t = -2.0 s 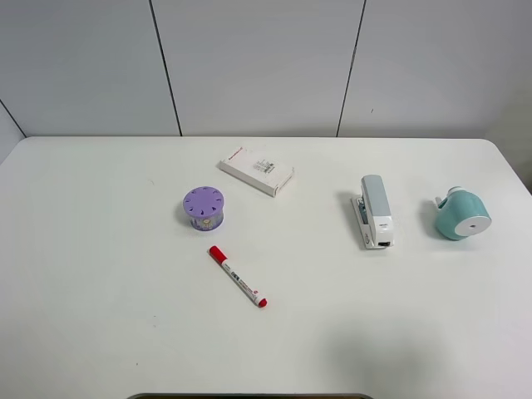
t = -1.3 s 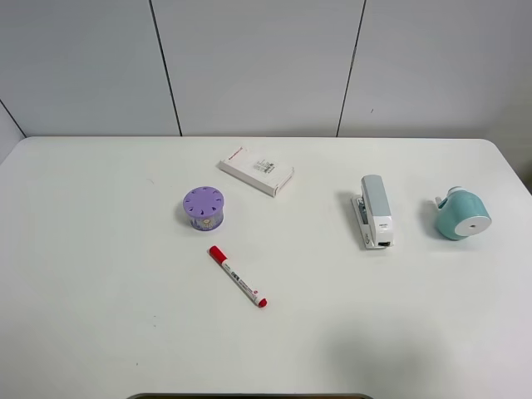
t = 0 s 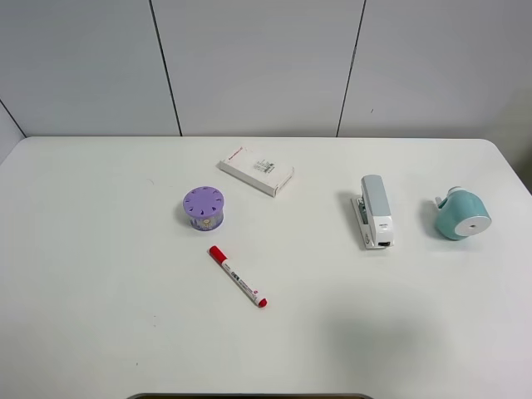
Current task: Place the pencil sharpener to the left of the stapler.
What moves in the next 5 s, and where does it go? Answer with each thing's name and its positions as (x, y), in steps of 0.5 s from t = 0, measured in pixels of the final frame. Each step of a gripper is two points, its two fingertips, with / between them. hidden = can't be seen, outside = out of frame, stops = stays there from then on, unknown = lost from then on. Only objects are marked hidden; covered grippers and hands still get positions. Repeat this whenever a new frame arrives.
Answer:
black robot gripper: outside outside outside (514, 201)/(530, 202) (479, 188)/(530, 189) (459, 199)/(523, 200) (443, 210)/(504, 213) (439, 217)/(498, 219) (435, 223)/(493, 225) (435, 227)/(489, 228) (441, 226)/(486, 224)

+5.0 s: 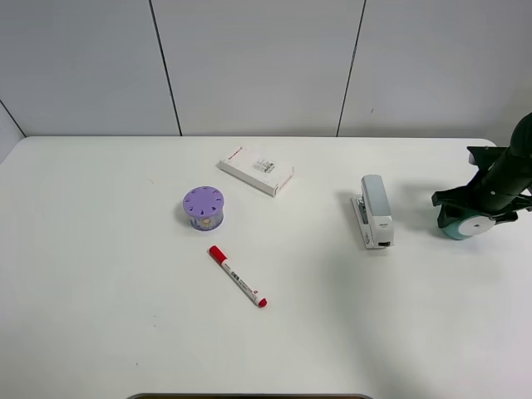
teal pencil sharpener: (465, 214) (465, 214) (471, 203) (475, 178) (438, 160) (378, 137) (334, 161) (314, 187) (311, 201) (310, 205) (308, 208)
black robot gripper: (441, 226)/(486, 224) (441, 226)/(486, 224) (445, 216)/(493, 214) (447, 192)/(500, 189) (411, 173)/(464, 171) (352, 149)/(406, 144) (310, 174)/(358, 168) (291, 199)/(337, 194) (289, 215)/(333, 208) (288, 218)/(331, 212) (288, 221)/(330, 215)

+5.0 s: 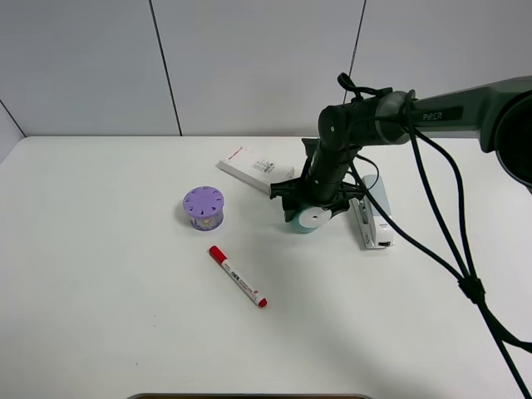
black robot gripper: (288, 221)/(330, 215) (284, 220)/(330, 217) (280, 219)/(331, 218) (279, 216)/(332, 216) (281, 210)/(336, 210) (291, 162)/(352, 163) (303, 119)/(372, 121) outside outside outside outside

